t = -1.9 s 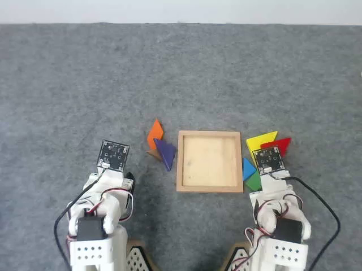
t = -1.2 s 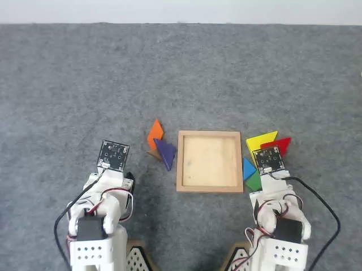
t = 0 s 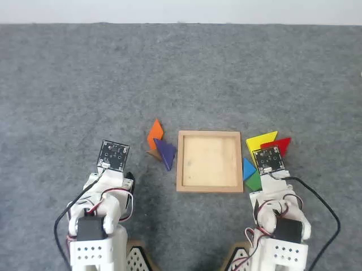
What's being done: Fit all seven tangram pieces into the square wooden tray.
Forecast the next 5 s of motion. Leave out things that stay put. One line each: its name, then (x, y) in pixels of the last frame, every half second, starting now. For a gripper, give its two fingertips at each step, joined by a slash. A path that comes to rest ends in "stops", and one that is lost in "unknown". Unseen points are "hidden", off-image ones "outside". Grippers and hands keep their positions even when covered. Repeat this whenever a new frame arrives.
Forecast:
red triangle: (275, 153) (275, 153) (275, 153) (275, 153) (275, 153) (275, 153) (279, 154) (299, 158) (305, 160) (313, 169) (284, 160)
right gripper: (265, 184)/(269, 183) (258, 184)/(262, 183) (269, 178)/(274, 178) (271, 163)/(282, 164) (272, 147)/(289, 150) (270, 140)/(295, 144) (273, 144)/(295, 149) (296, 149)/(311, 155) (305, 151)/(313, 155) (315, 160)/(321, 164) (284, 152)/(291, 155)

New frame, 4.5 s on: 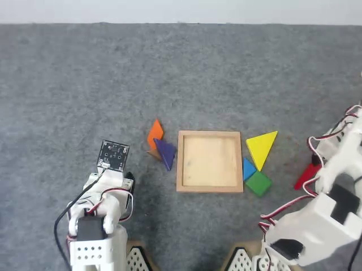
red triangle: (313, 169) (284, 160) (255, 152) (228, 149) (204, 155) (190, 159) (196, 158) (210, 155) (217, 152) (222, 150) (204, 152)
right gripper: (315, 160)/(321, 164) (284, 152)/(291, 155) (254, 145)/(260, 145) (225, 143)/(231, 143) (200, 151)/(206, 150) (186, 157)/(193, 155) (188, 156)/(199, 153) (200, 150)/(215, 146) (210, 147)/(226, 143) (213, 146)/(230, 142) (193, 158)/(213, 150)

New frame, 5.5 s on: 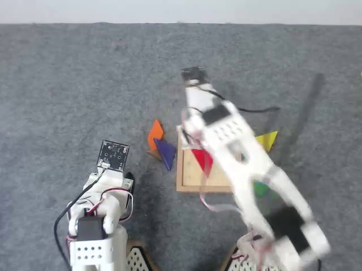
red triangle: (203, 152) (203, 152) (200, 154) (189, 158) stops
yellow triangle: (261, 147) (261, 147) (261, 147) (261, 147) (261, 147) (261, 147) (261, 147) (261, 148) (262, 151) (259, 154) (258, 154)
right gripper: (195, 144)/(215, 137) (232, 165)/(246, 161) (223, 169)/(234, 164) (210, 166)/(219, 160) (227, 154)/(238, 150) (237, 149)/(251, 146) (246, 143)/(264, 143) (252, 140)/(274, 141) (251, 145)/(271, 145) (247, 147)/(269, 147) (241, 156)/(262, 154)

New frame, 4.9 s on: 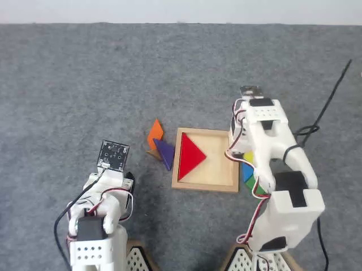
yellow triangle: (258, 154) (260, 154) (262, 154) (264, 151) (257, 145) (218, 142) (202, 129) (194, 117) (199, 118) (228, 126) (257, 135)
right gripper: (240, 155)/(261, 153) (243, 158)/(264, 156) (249, 155)/(269, 153) (253, 150)/(270, 148) (246, 143)/(263, 140) (212, 144)/(225, 135) (197, 133)/(210, 123) (189, 121)/(202, 112) (193, 116)/(209, 111) (230, 120)/(246, 118) (266, 124)/(282, 126)

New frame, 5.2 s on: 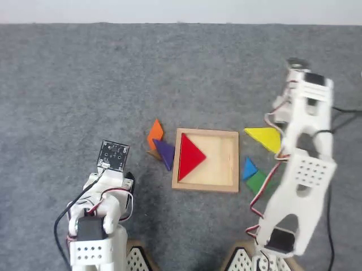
yellow triangle: (269, 139) (269, 139) (269, 139) (269, 139) (269, 139) (281, 141) (297, 144) (293, 141) (268, 137) (232, 144) (209, 150)
right gripper: (281, 125)/(297, 129) (287, 123)/(303, 123) (269, 137)/(285, 129) (265, 148)/(280, 132) (263, 146)/(278, 133) (275, 148)/(288, 137) (289, 151)/(301, 141) (285, 143)/(297, 136) (258, 134)/(272, 131) (221, 139)/(235, 139) (203, 141)/(216, 145)

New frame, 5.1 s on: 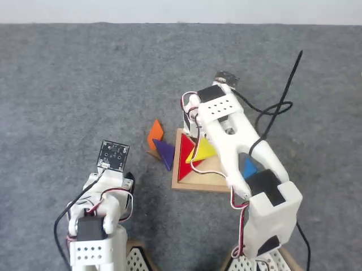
yellow triangle: (205, 151) (200, 153) (199, 154) (208, 161) (215, 167) (214, 167) (214, 169) (213, 171) (213, 172) (212, 174) (212, 175)
right gripper: (200, 141)/(213, 146) (195, 142)/(208, 148) (196, 142)/(208, 150) (204, 148)/(215, 157) (209, 155)/(221, 162) (203, 165)/(218, 160) (205, 183)/(214, 171) (211, 185)/(215, 169) (212, 186)/(214, 169) (211, 186)/(212, 170) (210, 187)/(212, 172)

